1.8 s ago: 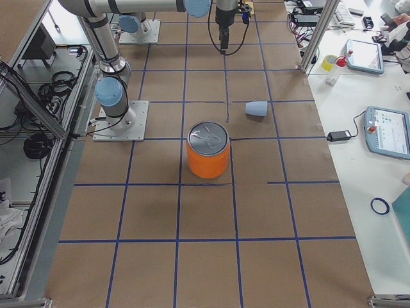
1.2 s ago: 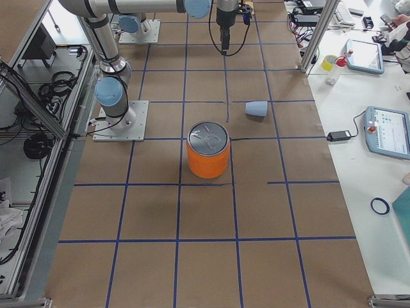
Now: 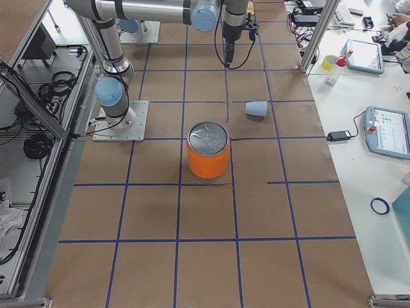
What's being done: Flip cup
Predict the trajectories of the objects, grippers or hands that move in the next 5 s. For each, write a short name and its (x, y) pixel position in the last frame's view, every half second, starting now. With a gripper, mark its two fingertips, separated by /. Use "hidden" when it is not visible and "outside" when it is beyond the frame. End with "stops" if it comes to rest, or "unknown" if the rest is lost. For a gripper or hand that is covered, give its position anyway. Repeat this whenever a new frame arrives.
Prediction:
light blue cup: (256, 108) (256, 108) (256, 108) (256, 108) (256, 108) (256, 108) (256, 100) (255, 87) (248, 68) (239, 57) (233, 51)
robot's right gripper: (228, 58)/(228, 71) (246, 77)/(245, 90) (254, 93)/(253, 106) (258, 99)/(257, 112) (257, 103)/(257, 115) (256, 105)/(255, 117) (257, 105)/(256, 116) (255, 87)/(258, 96) (246, 66)/(255, 71) (234, 56)/(245, 58) (226, 53)/(238, 52)

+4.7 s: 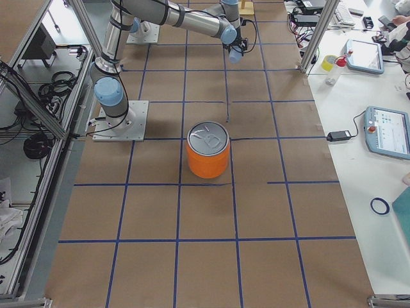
robot's right gripper: (230, 55)/(242, 55) (224, 53)/(236, 50) (224, 56)/(235, 51) (223, 57)/(233, 53) (223, 57)/(233, 54) (224, 58)/(235, 55) (225, 55)/(239, 51) (232, 52)/(247, 49) (235, 54)/(252, 57) (228, 46)/(240, 56) (223, 39)/(229, 50)

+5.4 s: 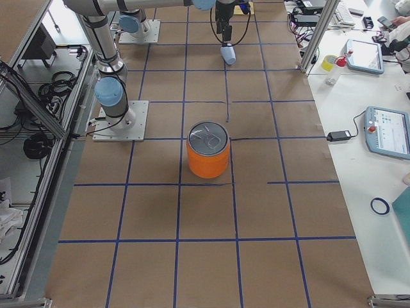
light blue cup: (228, 54) (228, 54) (228, 54) (228, 54) (229, 54) (230, 54) (235, 44) (244, 31) (247, 25) stops
robot's left gripper: (230, 5)/(230, 11) (235, 25)/(236, 26) (236, 34)/(238, 35) (233, 40)/(237, 39) (229, 48)/(235, 46) (232, 50)/(234, 49) (238, 41)/(238, 41) (246, 27)/(246, 27) (249, 19)/(249, 20) (247, 21)/(247, 22) (246, 19)/(245, 23)

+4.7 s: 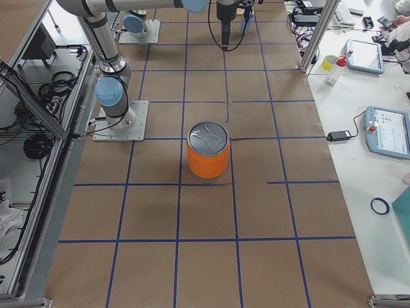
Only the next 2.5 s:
robot's left gripper: (247, 22)/(247, 23) (244, 16)/(243, 22) (232, 1)/(230, 8) outside outside/(206, 1) outside/(207, 2)

